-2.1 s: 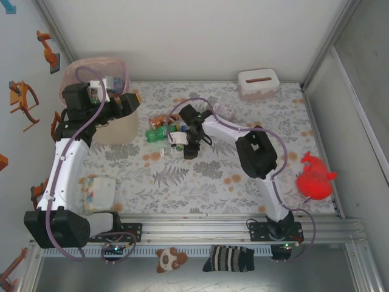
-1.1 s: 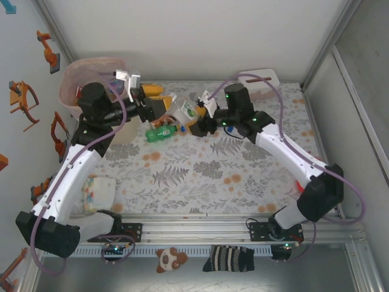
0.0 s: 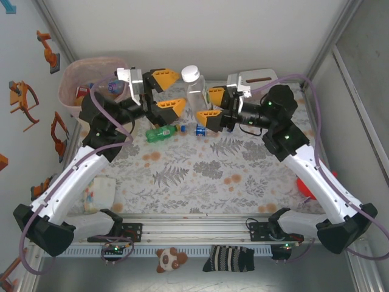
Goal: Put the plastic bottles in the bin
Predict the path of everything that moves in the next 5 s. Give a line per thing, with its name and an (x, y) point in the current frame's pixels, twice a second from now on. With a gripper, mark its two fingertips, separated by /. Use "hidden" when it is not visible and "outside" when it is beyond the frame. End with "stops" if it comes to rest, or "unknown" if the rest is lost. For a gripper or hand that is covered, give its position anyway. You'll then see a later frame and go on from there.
clear bottle with white cap and green label: (198, 94) (200, 94) (202, 93) (201, 93) (193, 90) (172, 72) (122, 63) (97, 77) (95, 79) (103, 85) (103, 88)
robot's left gripper: (178, 77)/(184, 103) (195, 84)/(194, 107) (201, 92)/(197, 118) (204, 93)/(199, 118) (203, 95)/(200, 112) (192, 83)/(195, 98) (121, 66)/(134, 67) (88, 80)/(94, 67) (89, 85)/(88, 69) (93, 90)/(90, 70) (86, 81)/(84, 60)
robot's right gripper: (198, 113)/(201, 98) (201, 114)/(203, 96) (203, 111)/(206, 94) (201, 114)/(204, 97) (200, 115)/(203, 98) (203, 120)/(212, 96) (205, 118)/(217, 97) (206, 116)/(219, 96) (212, 120)/(226, 101) (216, 123)/(231, 104) (212, 118)/(229, 104)

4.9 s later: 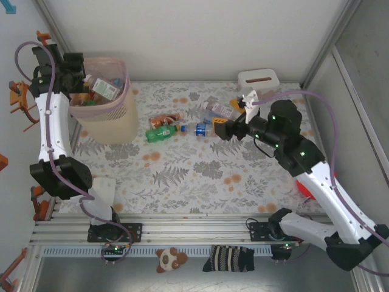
small bottle with blue cap and dark blue label: (198, 130) (198, 130) (198, 130) (198, 130) (198, 129) (201, 134) (199, 127) (194, 111) (197, 101) stops
robot's left gripper: (86, 81)/(84, 60) (91, 84)/(94, 66) (99, 93)/(106, 78) (101, 93)/(110, 79) (98, 88)/(107, 74) (99, 86)/(108, 72) (113, 82)/(124, 74) (156, 80)/(166, 81) (181, 82)/(187, 95) (199, 91)/(198, 111) (205, 95)/(203, 113)
robot's right gripper: (213, 119)/(229, 104) (205, 117)/(219, 109) (196, 129)/(204, 117) (192, 133)/(198, 120) (195, 140)/(200, 128) (199, 145)/(203, 135) (200, 141)/(204, 131) (192, 125)/(199, 115) (190, 112)/(197, 101) (190, 114)/(194, 102) (190, 115)/(193, 103)

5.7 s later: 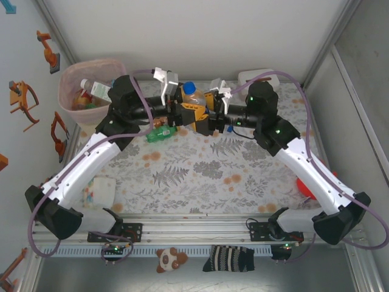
clear bottle with white cap and green label: (100, 91) (100, 91) hidden (102, 91) (102, 92) (106, 94) (107, 95) (108, 95) (108, 94) hidden hidden
small bottle with blue cap and dark blue label: (196, 103) (168, 88) (112, 71) (75, 78) (77, 95) (81, 100) (83, 102) (84, 102) (86, 101) hidden hidden
robot's left gripper: (202, 96)/(204, 110) (167, 78)/(178, 89) (92, 59)/(108, 62) (63, 67)/(79, 66) (70, 87)/(83, 86) (72, 91)/(91, 89) (72, 82)/(84, 80) (80, 92)/(88, 91) (77, 85)/(87, 83) (96, 90)/(105, 87) (125, 93)/(133, 91)
robot's right gripper: (189, 119)/(195, 104) (197, 117)/(207, 99) (197, 118)/(208, 101) (196, 119)/(207, 103) (197, 121)/(208, 104) (197, 121)/(208, 105) (199, 121)/(210, 105) (202, 119)/(215, 104) (208, 119)/(221, 108) (219, 127)/(229, 118) (224, 133)/(233, 125)

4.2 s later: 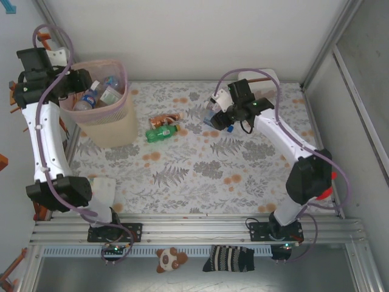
large bottle with light blue label: (216, 121) (216, 121) (216, 121) (216, 122) (215, 121) (212, 99) (213, 84) (207, 81) (204, 85) (205, 85) (189, 75)
robot's left gripper: (78, 80)/(89, 78) (115, 94)/(123, 92) (125, 91)/(133, 89) (127, 90)/(136, 89) (134, 89)/(142, 88) (153, 84)/(160, 87) (173, 78)/(181, 92) (194, 77)/(199, 100) (207, 81)/(207, 101) (208, 84)/(207, 100) (200, 78)/(202, 92)
robot's right gripper: (214, 121)/(225, 111) (222, 131)/(231, 122) (224, 135)/(233, 127) (225, 137)/(230, 133) (225, 137)/(229, 133) (218, 120)/(222, 117) (214, 106)/(217, 102) (207, 114)/(208, 107) (202, 120)/(203, 113) (203, 119)/(204, 112) (208, 122)/(213, 106)

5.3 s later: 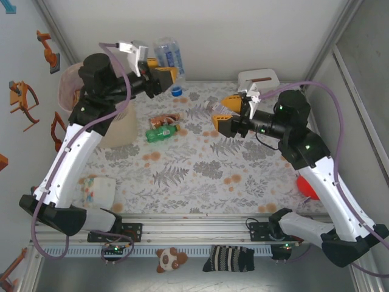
large bottle with light blue label: (170, 64) (114, 68) (101, 79) (109, 87) (111, 91) (111, 91) (111, 91) (112, 89) stops
robot's left gripper: (168, 64)/(176, 71) (105, 67)/(117, 66) (96, 78)/(107, 75) (110, 93)/(122, 90) (104, 84)/(120, 81) (115, 90)/(120, 89) (113, 89)/(120, 87) (104, 82)/(113, 80) (113, 89)/(121, 86) (122, 87)/(130, 85) (127, 87)/(134, 85)
robot's right gripper: (212, 118)/(221, 104) (212, 116)/(222, 103) (212, 116)/(223, 103) (213, 117)/(223, 104) (213, 118)/(223, 105) (213, 117)/(224, 105) (210, 112)/(222, 101) (216, 117)/(226, 108) (220, 117)/(231, 106) (222, 120)/(232, 110) (223, 122)/(231, 114)

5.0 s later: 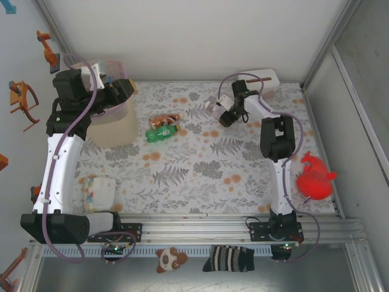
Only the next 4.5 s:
pinkish clear bottle with white cap: (220, 111) (218, 101) (216, 90) (213, 80) (203, 87) (199, 91) (200, 91) (187, 78) (138, 63) (87, 67)
robot's left gripper: (127, 87)/(134, 85) (138, 86)/(145, 85) (157, 77)/(165, 82) (178, 75)/(184, 93) (199, 84)/(200, 109) (204, 88)/(201, 111) (204, 91)/(201, 110) (195, 83)/(197, 99) (129, 64)/(141, 70) (78, 74)/(91, 72)
robot's right gripper: (223, 122)/(231, 115) (223, 120)/(232, 113) (219, 107)/(229, 101) (211, 102)/(218, 91) (202, 113)/(205, 97) (200, 117)/(202, 100) (200, 117)/(202, 99) (208, 122)/(215, 99) (208, 120)/(217, 99) (205, 120)/(215, 101)

